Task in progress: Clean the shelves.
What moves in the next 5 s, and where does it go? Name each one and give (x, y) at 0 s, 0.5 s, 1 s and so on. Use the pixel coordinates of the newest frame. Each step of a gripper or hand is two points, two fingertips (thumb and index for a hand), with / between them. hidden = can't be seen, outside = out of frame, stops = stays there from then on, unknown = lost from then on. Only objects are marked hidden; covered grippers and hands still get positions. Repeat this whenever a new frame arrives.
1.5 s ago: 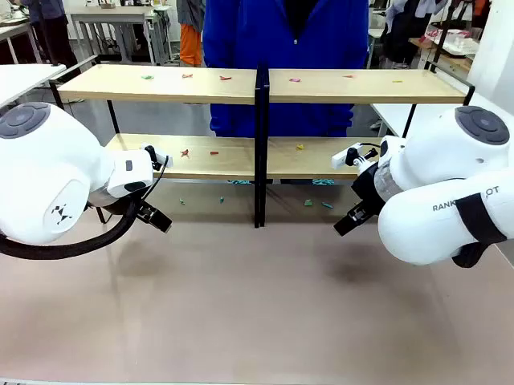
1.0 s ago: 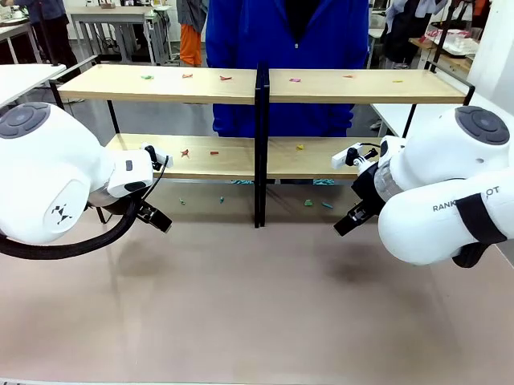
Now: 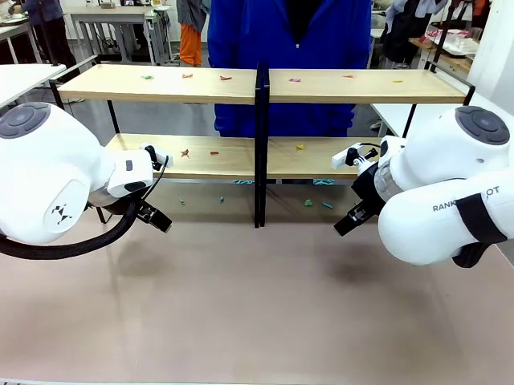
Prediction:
turquoise microfiber duster: (261, 176) (261, 176) (261, 176) (271, 170) (309, 57) (255, 10) hidden (223, 2) (203, 5) (198, 8) (195, 9)
hand on the left: outside outside outside (249, 144)/(244, 154) (269, 51)/(267, 61) (269, 1)/(273, 5) outside (220, 1)/(225, 5) (217, 4)/(232, 8) stops
robot's left gripper: (165, 230)/(137, 212) (165, 202)/(140, 183) (79, 104)/(60, 77) (34, 73)/(17, 50) (51, 84)/(33, 65) (52, 81)/(31, 63) (52, 81)/(31, 63) (52, 81)/(31, 63) (52, 81)/(32, 63) (60, 77)/(45, 68) outside/(105, 26)
robot's right gripper: (360, 212)/(333, 230) (368, 191)/(340, 206) (495, 101)/(463, 116) outside/(512, 98) outside/(502, 104) outside/(507, 97) outside outside/(507, 65) stops

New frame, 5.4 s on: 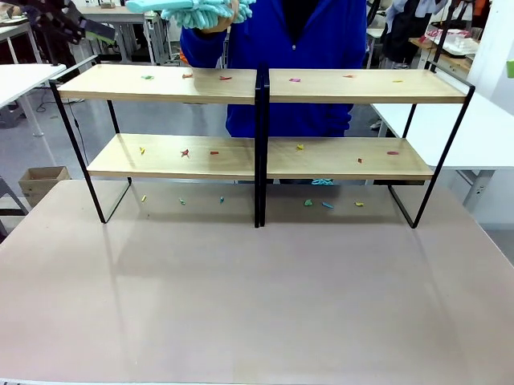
turquoise microfiber duster: (193, 10) (195, 13) (197, 12) (198, 11) (128, 9) (58, 8) hidden hidden (5, 6) (5, 6) (33, 112)
turquoise microfiber duster: (321, 180) (321, 180) (321, 180) (321, 180) (305, 179) (289, 178) hidden hidden (251, 178) (272, 172) (300, 46)
hand on the left: (221, 6)/(236, 10) (223, 8)/(237, 13) (225, 8)/(239, 13) (226, 5)/(241, 10) outside outside outside outside outside (259, 136)/(252, 143) (266, 39)/(264, 49)
robot's left gripper: outside/(114, 33) outside/(155, 29) (177, 4)/(176, 7) (185, 8)/(184, 14) (185, 7)/(184, 15) (70, 6)/(71, 15) outside outside outside outside outside

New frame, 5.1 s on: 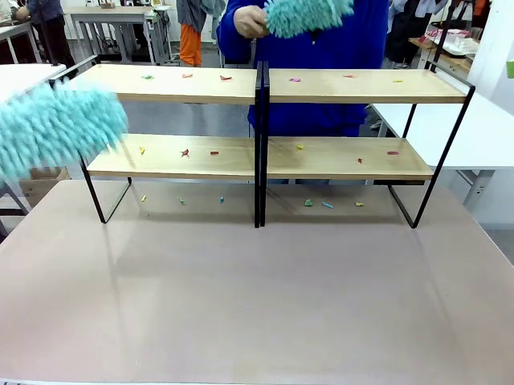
turquoise microfiber duster: (40, 138) (73, 218) (82, 216) (99, 202) (136, 182) (173, 162) (156, 157) (125, 155) (95, 153) (64, 105) (33, 45)
turquoise microfiber duster: (305, 15) (272, 30) (284, 51) (311, 53) (347, 54) (383, 55) (394, 47) (398, 37) (402, 26) hidden hidden
pink paper scrap: (295, 80) (295, 80) (303, 80) (315, 80) hidden hidden hidden hidden (421, 229) stops
orange paper scrap: (348, 76) (348, 76) (348, 76) (348, 76) hidden hidden hidden hidden (425, 213) stops
yellow paper scrap: (398, 81) (398, 81) (398, 81) (398, 81) hidden hidden hidden hidden (421, 199) stops
yellow paper scrap: (142, 151) (142, 151) (142, 151) (142, 151) hidden hidden hidden hidden (61, 209) stops
red star-shaped paper scrap: (185, 153) (185, 153) (185, 153) (185, 153) hidden hidden hidden hidden (78, 210) stops
red paper scrap: (214, 152) (214, 152) (214, 152) (214, 152) hidden hidden hidden hidden (71, 211) stops
hand on the left: (267, 14)/(267, 26) outside (285, 17)/(276, 27) (305, 22)/(299, 32) (332, 26)/(327, 35) (358, 30)/(355, 39) (363, 28)/(360, 37) (361, 24)/(359, 33) (360, 21)/(358, 30) outside outside
robot's left gripper: outside outside outside (0, 223)/outside (88, 192)/(85, 191) (153, 178)/(149, 178) (132, 185)/(126, 185) (61, 183)/(53, 182) (72, 176)/(65, 175) (74, 198)/(69, 196) outside

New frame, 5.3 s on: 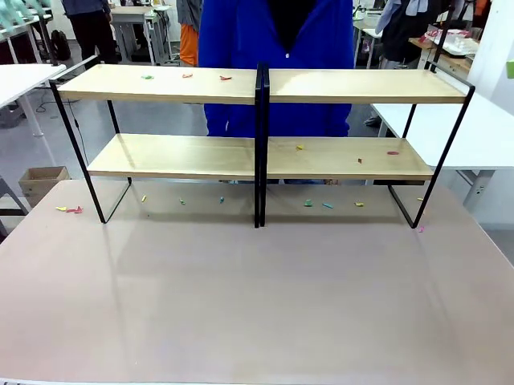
turquoise microfiber duster: (14, 10) (23, 25) (32, 41) (40, 56) (108, 216) (140, 240) (183, 239) (260, 225) (273, 229) (282, 257) (293, 237)
turquoise microfiber duster: hidden hidden hidden (235, 144) (233, 158) (204, 159) (173, 165) (138, 170) (149, 169) hidden hidden
small green paper scrap: (182, 201) (182, 201) (182, 201) (182, 201) hidden hidden hidden hidden (112, 199) hidden (112, 199)
hand on the left: outside outside outside (228, 109)/(221, 115) (234, 125)/(226, 129) (217, 128)/(209, 131) (198, 130)/(190, 131) outside outside outside outside
robot's left gripper: outside outside outside outside outside (4, 268)/(10, 264) (91, 263)/(92, 259) (238, 250)/(233, 247) (238, 254)/(234, 251) (252, 273)/(247, 270) (285, 265)/(278, 264)

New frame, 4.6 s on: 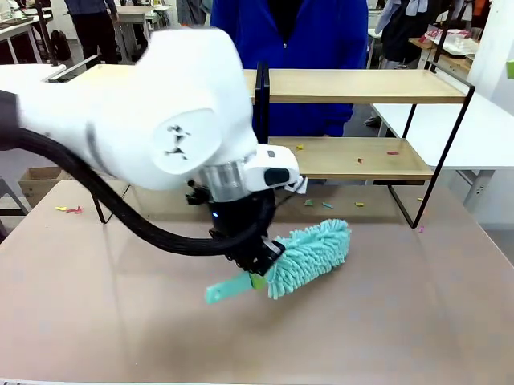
turquoise microfiber duster: (285, 263) (296, 231) (285, 229) (288, 209) (292, 202) (300, 204) (328, 206) (340, 208) (346, 214) (351, 229) (358, 250)
turquoise microfiber duster: hidden hidden hidden hidden (275, 30) (247, 16) (191, 42) (141, 26) hidden hidden (192, 38)
yellow paper scrap: (359, 204) (359, 204) (359, 204) (359, 204) (359, 204) (359, 204) (359, 204) hidden (382, 215) (398, 229) (425, 259)
hand on the left: outside outside outside outside (239, 26)/(235, 36) (229, 6)/(227, 16) (215, 11)/(202, 10) (169, 19)/(157, 13) (164, 7)/(155, 5) (175, 10)/(169, 20) (185, 18)/(180, 30)
robot's left gripper: (258, 281)/(252, 278) (286, 259)/(280, 258) (279, 256)/(273, 255) (288, 233)/(282, 233) (297, 227)/(291, 227) (300, 235)/(295, 235) (323, 237)/(318, 236) (332, 239)/(327, 238) (332, 241)/(327, 238) (319, 247)/(315, 244) (317, 265)/(314, 261)

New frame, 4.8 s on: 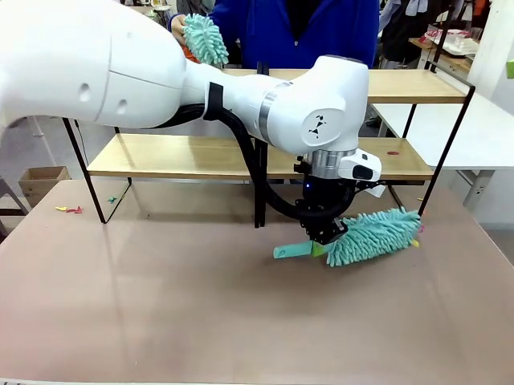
turquoise microfiber duster: (353, 241) (364, 264) (363, 256) (321, 256) (231, 212) (151, 149) (161, 159) (88, 110) (41, 29) (44, 34) (44, 34)
turquoise microfiber duster: (202, 39) (177, 37) (127, 23) (139, 11) (197, 81) (239, 178) (239, 178) hidden (266, 134) (286, 101) (316, 128)
yellow paper scrap: (414, 243) (441, 282) (451, 297) stops
hand on the left: (187, 19)/(185, 37) (182, 16)/(172, 19) (161, 7)/(155, 15) outside outside outside outside outside (247, 104)/(242, 112) (266, 56)/(260, 64) outside
robot's left gripper: (317, 254)/(313, 251) (317, 284)/(314, 280) (315, 260)/(313, 257) (253, 277)/(252, 272) (165, 243)/(163, 239) (101, 205)/(99, 202) (112, 216)/(111, 212) outside outside outside outside

